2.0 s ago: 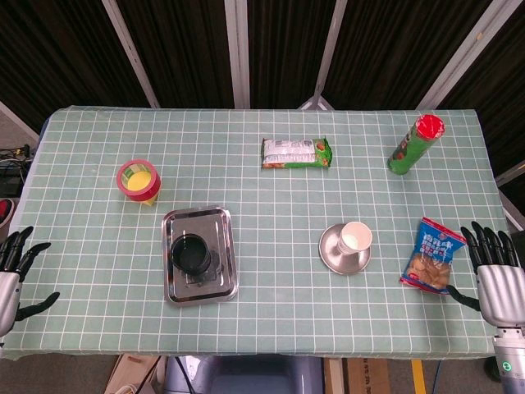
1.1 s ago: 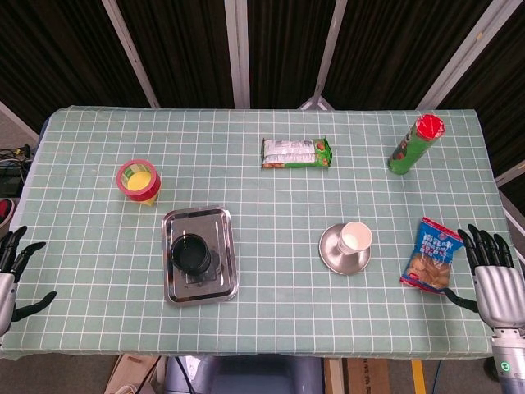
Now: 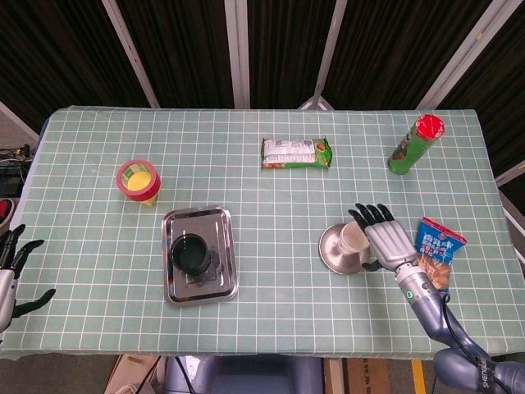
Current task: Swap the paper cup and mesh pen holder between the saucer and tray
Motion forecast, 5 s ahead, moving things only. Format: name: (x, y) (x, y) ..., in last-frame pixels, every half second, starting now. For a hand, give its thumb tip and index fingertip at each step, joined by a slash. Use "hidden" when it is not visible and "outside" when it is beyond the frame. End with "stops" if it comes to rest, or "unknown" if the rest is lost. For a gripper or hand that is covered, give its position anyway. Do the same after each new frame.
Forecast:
white paper cup: (354, 238) (354, 238) (343, 229) (312, 214) (295, 214) stops
black mesh pen holder: (190, 254) (190, 254) (190, 254) (190, 254) (190, 254) (190, 254) (190, 254) (190, 254) (190, 254) (194, 252) (217, 254)
left robot hand: (55, 290)/(43, 240) (53, 289)/(41, 240) (53, 287)/(39, 238) (50, 286)/(37, 237) (47, 285)/(32, 236) (52, 285)/(39, 236) (99, 275)/(103, 222) (154, 276)/(172, 225) (182, 279)/(204, 235) (192, 273)/(212, 238) (214, 274)/(235, 241)
right robot hand: (363, 265)/(349, 211) (353, 259)/(341, 220) (339, 245)/(333, 217) (309, 230)/(303, 202) (290, 234)/(274, 194) (323, 228)/(309, 173) (406, 287)/(408, 227) (428, 309)/(436, 250) (430, 308)/(439, 249) (431, 306)/(443, 246) (435, 304)/(448, 245)

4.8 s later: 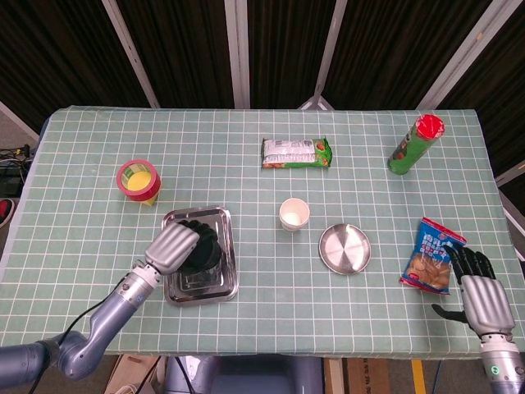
white paper cup: (294, 214) (294, 214) (294, 214) (294, 214) (294, 214) (294, 214) (293, 214) (289, 210) (237, 217) (194, 233) (187, 240)
black mesh pen holder: (200, 250) (241, 260) (275, 268) stops
left robot hand: (198, 270)/(217, 237) (240, 280)/(262, 247) (274, 289)/(298, 255) (276, 286)/(304, 246) (275, 251)/(302, 206) (292, 232)/(307, 189) (299, 233)/(311, 199) (298, 220)/(304, 201) (247, 228)/(254, 208) (203, 244)/(210, 225) (193, 257)/(205, 229)
right robot hand: (432, 305)/(445, 245) (438, 303)/(453, 245) (444, 302)/(461, 244) (449, 302)/(467, 243) (456, 298)/(477, 241) (458, 297)/(479, 240) (455, 297)/(474, 241) (454, 298)/(472, 242) (451, 298)/(470, 242) (450, 300)/(468, 243) (451, 303)/(469, 245)

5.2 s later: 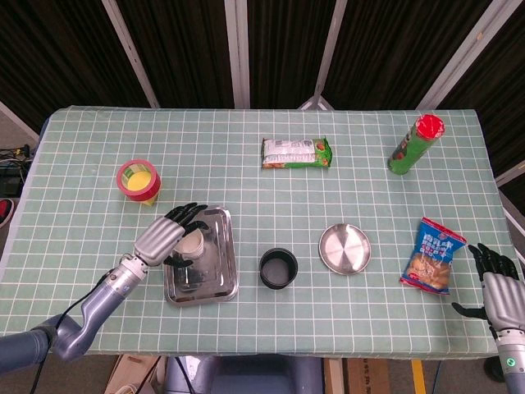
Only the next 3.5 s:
black mesh pen holder: (278, 268) (278, 268) (278, 268) (278, 268) (278, 268) (278, 268) (337, 239) (354, 240)
left robot hand: (192, 262)/(208, 227) (144, 259)/(148, 218) (84, 282)/(80, 241) (74, 279)/(68, 237) (73, 276)/(64, 234) stops
right robot hand: (452, 304)/(469, 245) (436, 300)/(450, 241) (355, 289)/(342, 228) (314, 293)/(292, 237) (292, 291)/(270, 242) (284, 287)/(267, 247) (343, 259)/(331, 215) (359, 259)/(348, 217)

